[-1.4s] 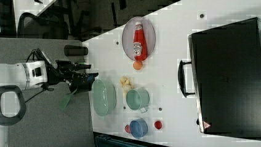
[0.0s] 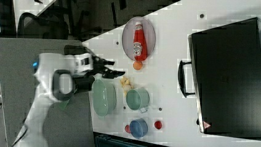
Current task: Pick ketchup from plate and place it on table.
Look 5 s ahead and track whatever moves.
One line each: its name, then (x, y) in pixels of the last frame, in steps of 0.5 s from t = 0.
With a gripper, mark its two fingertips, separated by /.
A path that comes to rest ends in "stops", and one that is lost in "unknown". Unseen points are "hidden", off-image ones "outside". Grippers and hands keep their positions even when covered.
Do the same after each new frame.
red ketchup bottle: (140, 44) (140, 43) (140, 42) (140, 42) (139, 40) (138, 38) (117, 36) (99, 38) (111, 66) (143, 87) (153, 88)
black robot gripper: (125, 73)/(115, 63) (132, 64)/(123, 56) (140, 55)/(131, 50) (146, 46)/(138, 44) (146, 45)/(137, 43) (145, 43)/(137, 42) (127, 43)/(119, 42) (109, 46)/(102, 47) (121, 75)/(113, 76) (151, 96)/(142, 93) (153, 94)/(143, 90)

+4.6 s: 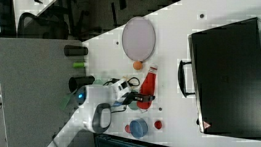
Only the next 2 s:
red ketchup bottle: (147, 89) (154, 88) (160, 87) stops
black robot gripper: (155, 98)/(146, 95) (153, 94)/(142, 89) (151, 90)/(138, 84) (121, 95)/(108, 84) (95, 100)/(82, 84)

